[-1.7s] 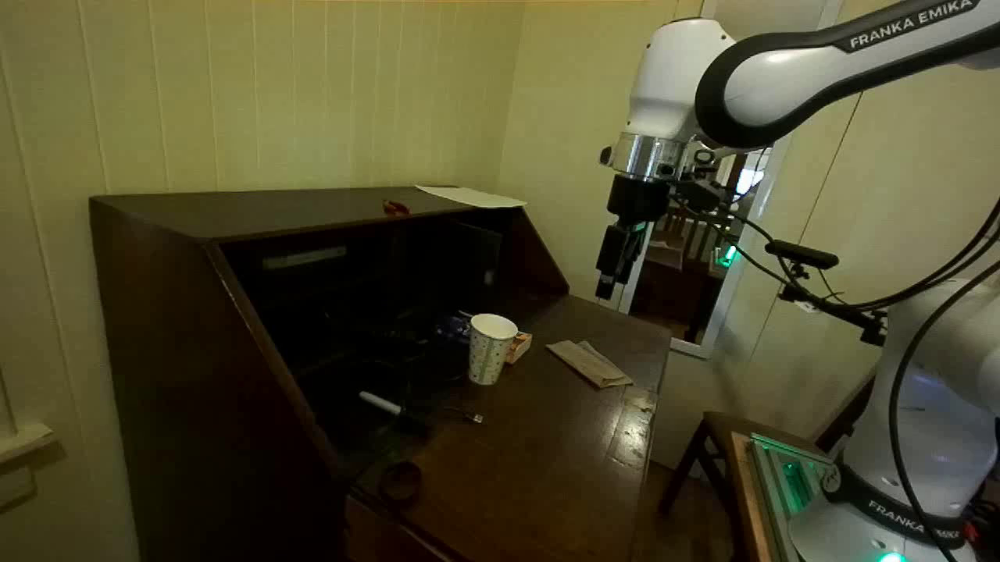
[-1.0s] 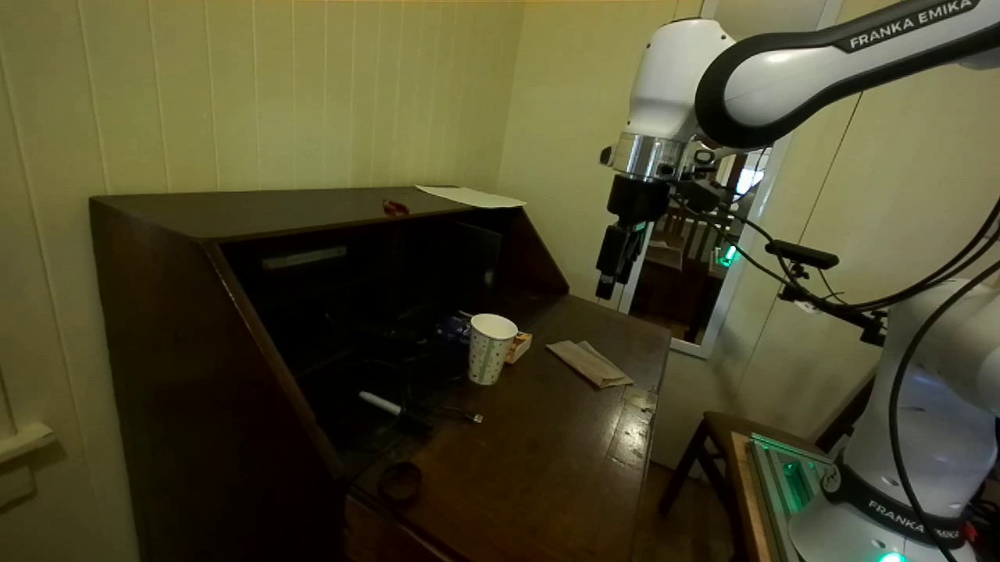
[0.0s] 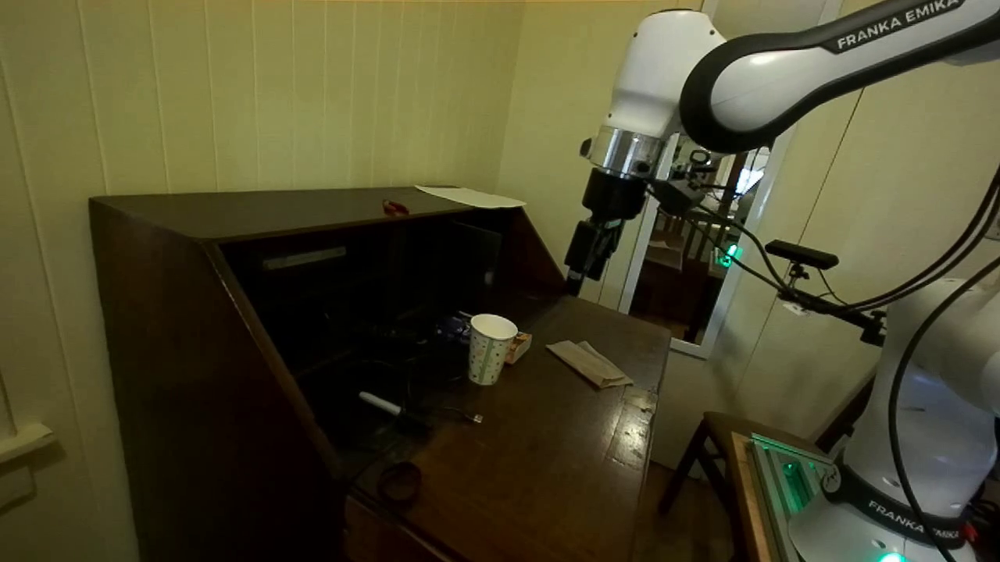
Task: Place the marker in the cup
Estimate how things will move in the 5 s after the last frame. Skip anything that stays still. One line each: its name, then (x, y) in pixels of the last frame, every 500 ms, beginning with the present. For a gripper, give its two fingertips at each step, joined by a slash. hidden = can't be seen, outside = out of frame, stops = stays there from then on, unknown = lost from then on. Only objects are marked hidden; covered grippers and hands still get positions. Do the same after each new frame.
black and white marker: (397, 412) (397, 412) (397, 412) (397, 412) (397, 412) (397, 412) (396, 413) (395, 414) (397, 428) (481, 445) (516, 419)
gripper: (596, 277)/(576, 292) (521, 300)/(484, 321) (510, 313)/(473, 336) (478, 364)/(444, 396) (467, 371)/(432, 403) (443, 386)/(407, 420) (417, 403)/(389, 431) (400, 413)/(390, 422) (410, 427)/(403, 435) (492, 450)/(487, 458) (528, 424)/(521, 430)

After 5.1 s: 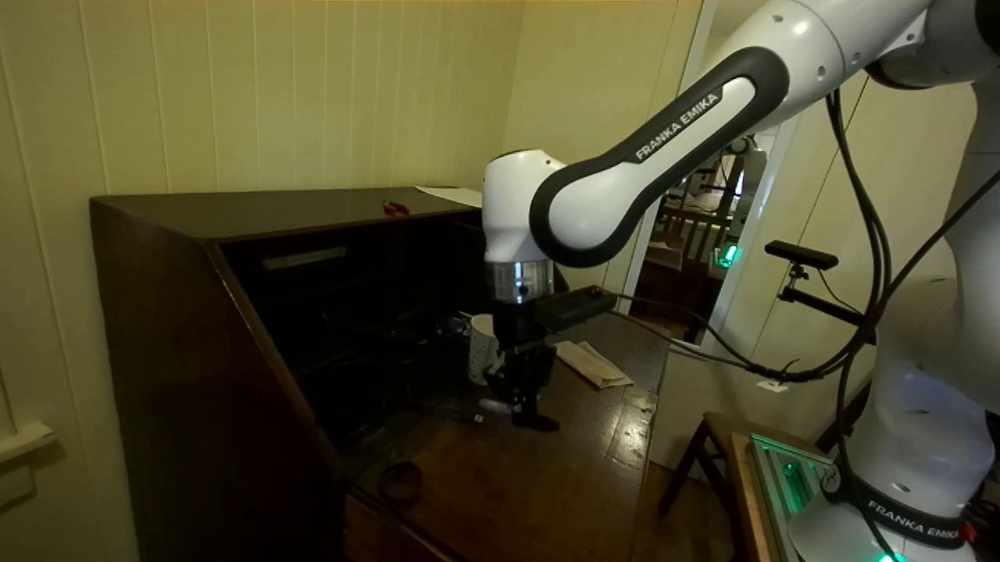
black and white marker: (519, 414) (525, 340) (528, 299) (532, 272) (537, 259) (535, 260) (520, 264) (504, 280) (497, 293) (495, 305) (489, 309)
gripper: (528, 416)/(520, 422) (530, 338)/(520, 338) (536, 311)/(527, 307) (530, 280)/(521, 273) (539, 272)/(531, 262) (538, 272)/(530, 262) (525, 267)/(517, 257) (506, 289)/(498, 281) (504, 296)/(496, 289) (500, 313)/(492, 306) (495, 315)/(487, 308)

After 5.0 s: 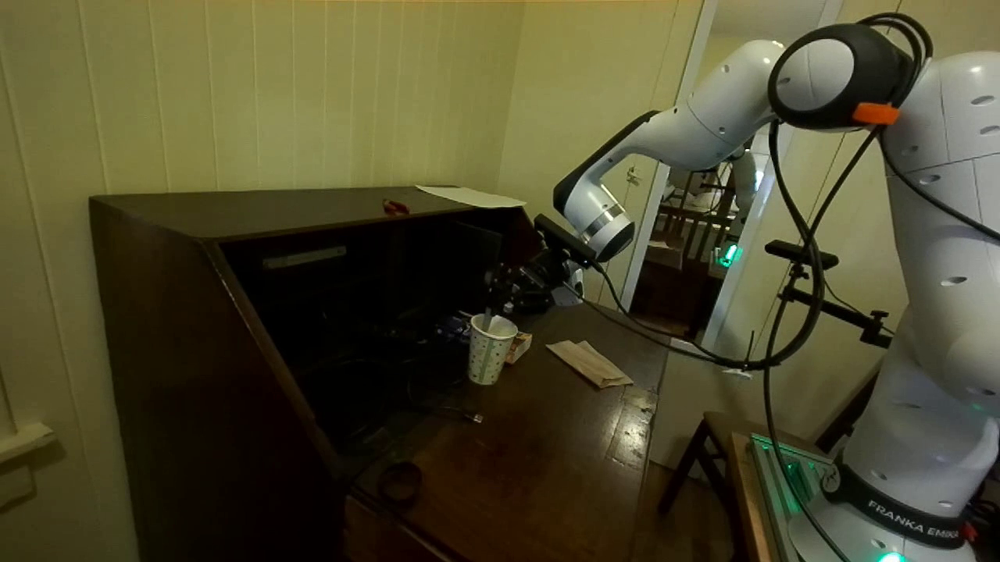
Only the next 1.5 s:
black and white marker: (489, 309) (493, 321) (497, 334) (500, 342)
gripper: (495, 315)/(487, 308) (500, 319)/(482, 305) (519, 316)/(484, 291) (575, 311)/(530, 285)

